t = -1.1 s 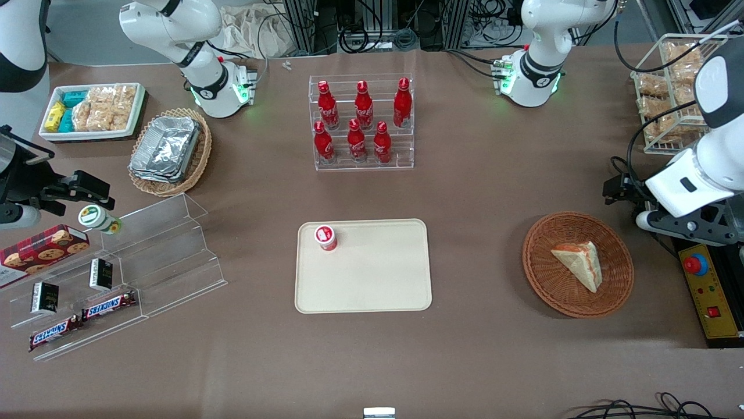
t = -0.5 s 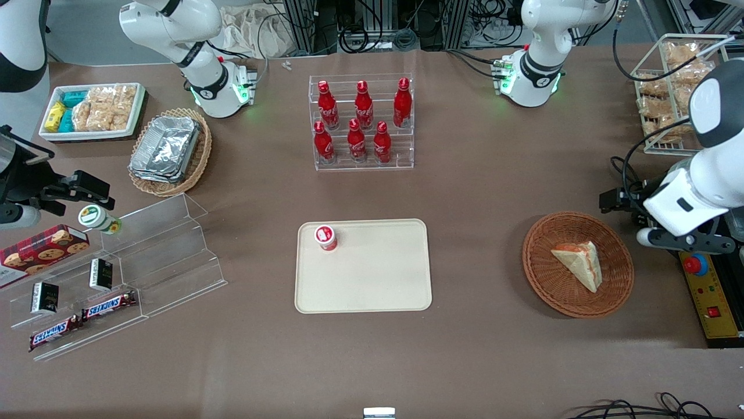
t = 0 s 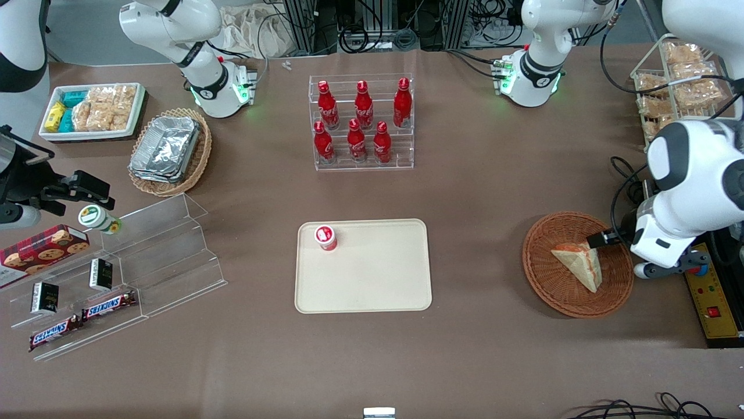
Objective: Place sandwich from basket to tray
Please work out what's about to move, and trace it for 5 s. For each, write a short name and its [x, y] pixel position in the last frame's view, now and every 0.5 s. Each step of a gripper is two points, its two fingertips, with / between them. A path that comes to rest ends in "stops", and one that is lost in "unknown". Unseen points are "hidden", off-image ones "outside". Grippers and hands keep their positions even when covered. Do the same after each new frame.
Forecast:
triangular wrapped sandwich: [581, 263] [581, 263] [581, 263] [581, 263] [586, 262] [600, 236] [496, 243] [431, 252] [410, 262] stops
gripper: [592, 246]/[628, 237] [575, 258]/[602, 242] [570, 259]/[596, 242] [570, 268]/[584, 254] [582, 262]/[589, 255] [605, 229]/[612, 224] [495, 224]/[503, 222] [418, 239]/[426, 238] [407, 250]/[413, 249] [402, 255]/[423, 254] [430, 255]/[467, 250]

